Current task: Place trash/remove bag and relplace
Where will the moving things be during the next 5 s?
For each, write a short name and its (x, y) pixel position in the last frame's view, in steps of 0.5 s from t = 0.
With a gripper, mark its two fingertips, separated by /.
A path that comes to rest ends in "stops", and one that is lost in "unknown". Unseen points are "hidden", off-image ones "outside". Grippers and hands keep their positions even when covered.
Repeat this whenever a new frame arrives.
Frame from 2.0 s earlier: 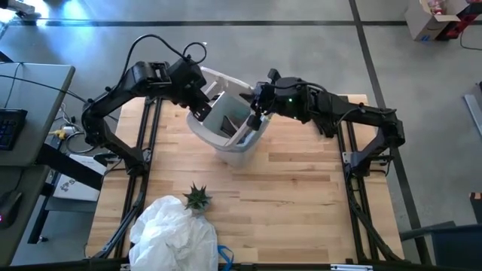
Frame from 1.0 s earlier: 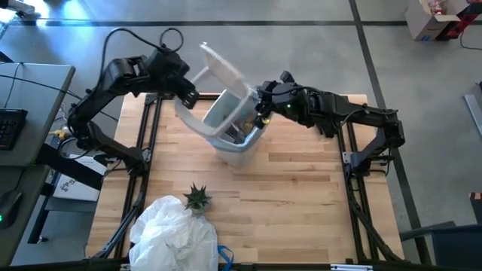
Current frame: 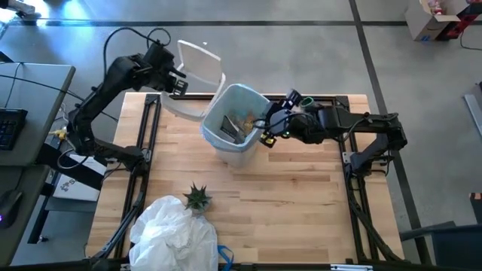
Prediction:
white hinged bin lid: (195, 83) (193, 103) (191, 117) (194, 129) stops
small white trash bin: (235, 126) (236, 126) (236, 126) (236, 126) (236, 126) (236, 126) (236, 126) (240, 133) (244, 142) stops
light blue trash bag: (235, 119) (236, 119) (236, 119) (236, 119) (236, 119) (236, 119) (236, 118) (240, 128) (243, 137) stops
robot's left gripper: (171, 84)/(173, 84) (175, 107)/(176, 107) (175, 121)/(176, 121) (177, 121)/(181, 122) (181, 111)/(184, 112) (192, 106)/(195, 108) (206, 112)/(208, 114) (207, 110)/(209, 113) (206, 111)/(209, 114) (204, 124)/(206, 128) (218, 135)/(220, 140)
robot's right gripper: (261, 114)/(267, 106) (262, 117)/(267, 109) (262, 117)/(267, 109) (262, 117)/(267, 109) (263, 140)/(266, 132) (254, 143)/(256, 138) (252, 139)/(252, 138) (247, 154)/(247, 154) (251, 126)/(251, 126) (250, 118)/(250, 118) (249, 114)/(249, 114)

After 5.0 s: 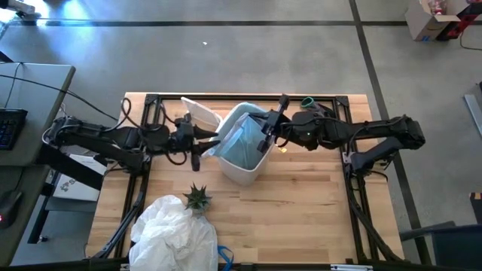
light blue trash bag: (242, 138) (244, 135) (244, 134) (243, 132) (244, 129) (246, 129) (246, 127) (244, 123) (242, 126) stops
robot's left gripper: (218, 135)/(220, 140) (226, 139)/(228, 148) (230, 140)/(233, 149) (221, 139)/(221, 139) (223, 112)/(223, 112) (224, 110)/(224, 110) (224, 109)/(224, 109) (220, 120)/(220, 120) (217, 119)/(217, 119) (207, 104)/(207, 104) (199, 103)/(199, 103)
robot's right gripper: (249, 114)/(249, 114) (249, 108)/(249, 108) (249, 107)/(249, 107) (249, 109)/(249, 109) (250, 120)/(250, 120) (264, 127)/(269, 118) (271, 119)/(276, 112) (272, 93)/(272, 93) (265, 106)/(265, 106) (272, 151)/(272, 151) (285, 132)/(289, 124)

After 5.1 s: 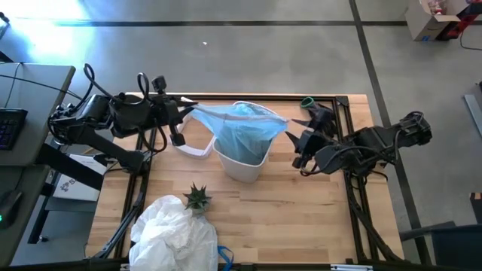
robot's left gripper: (198, 103)/(198, 103) (187, 98)/(187, 98) (189, 113)/(189, 113) (187, 114)/(187, 114) (186, 114)/(186, 114) (184, 109)/(184, 109) (176, 101)/(176, 101) (185, 105)/(185, 105) (226, 118)/(227, 125) (239, 119)/(237, 134) (243, 124)/(242, 135)
robot's right gripper: (286, 132)/(291, 121) (285, 136)/(292, 123) (284, 148)/(288, 138) (282, 136)/(286, 128) (272, 129)/(275, 121) (258, 137)/(258, 136) (277, 124)/(277, 124) (295, 113)/(295, 113) (276, 127)/(276, 127) (268, 134)/(268, 133) (266, 130)/(266, 129)

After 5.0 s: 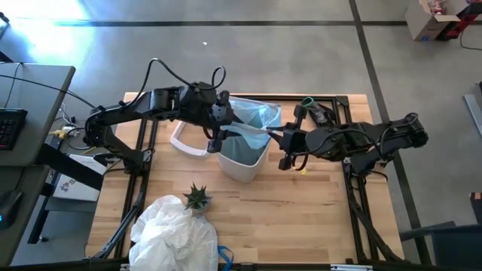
light blue trash bag: (246, 128) (246, 128) (246, 128) (246, 128) (246, 128) (246, 128) (246, 129) (244, 132) (241, 133) (236, 140) (233, 147)
robot's left gripper: (243, 124)/(242, 134) (240, 130)/(240, 130) (238, 129)/(238, 129) (238, 133)/(238, 133) (238, 133)/(238, 133) (238, 134)/(238, 134) (238, 145)/(238, 145) (241, 165)/(241, 165) (237, 178)/(237, 178) (216, 154)/(214, 162) (204, 126)/(204, 135)
robot's right gripper: (266, 130)/(266, 129) (265, 135)/(269, 122) (265, 143)/(266, 133) (263, 133)/(265, 123) (258, 133)/(259, 124) (260, 123)/(260, 123) (266, 104)/(266, 104) (258, 98)/(258, 98) (249, 95)/(249, 95) (248, 120)/(248, 120) (252, 153)/(252, 153)

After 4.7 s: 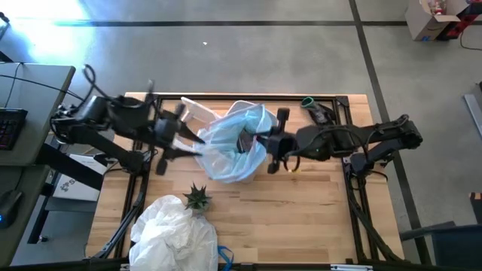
light blue trash bag: (234, 143) (233, 149) (233, 149) (233, 149) (234, 149) (234, 149) (234, 148) (234, 144) (236, 138) (236, 131) (238, 131)
robot's left gripper: (206, 144)/(204, 154) (207, 126)/(208, 134) (206, 130)/(208, 135) (203, 122)/(204, 124) (202, 124)/(204, 128) (204, 131)/(206, 136) (210, 129)/(210, 129) (208, 116)/(208, 116) (217, 104)/(217, 104) (224, 104)/(224, 104) (229, 110)/(229, 110)
robot's right gripper: (250, 133)/(250, 133) (252, 155)/(252, 155) (253, 154)/(253, 154) (253, 154)/(253, 154) (253, 154)/(253, 154) (253, 154)/(253, 154) (253, 154)/(253, 154) (253, 152)/(253, 152) (248, 140)/(248, 140) (245, 117)/(245, 117) (242, 103)/(244, 98)

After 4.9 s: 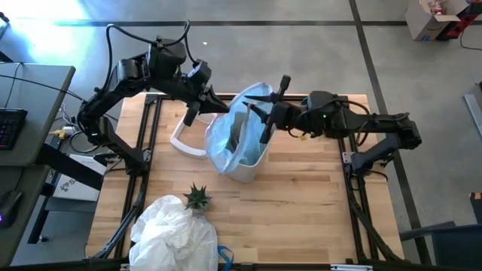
light blue trash bag: (239, 130) (237, 133) (238, 134) (239, 133) (239, 130) (239, 128) (240, 126) (243, 124) (245, 123) (246, 124) (250, 125)
robot's left gripper: (229, 109)/(229, 109) (229, 110)/(229, 110) (230, 118)/(230, 118) (237, 131)/(237, 131) (229, 117)/(229, 117) (212, 110)/(212, 110) (200, 104)/(200, 104) (213, 122)/(213, 122) (223, 127)/(224, 133) (226, 124)/(228, 142) (247, 108)/(252, 129)
robot's right gripper: (243, 102)/(244, 99) (228, 113)/(231, 102) (227, 113)/(229, 101) (225, 105)/(228, 94) (228, 101)/(228, 100) (231, 96)/(232, 94) (235, 93)/(236, 92) (243, 89)/(243, 87) (252, 85)/(253, 84) (251, 87)/(251, 85) (250, 89)/(251, 87)

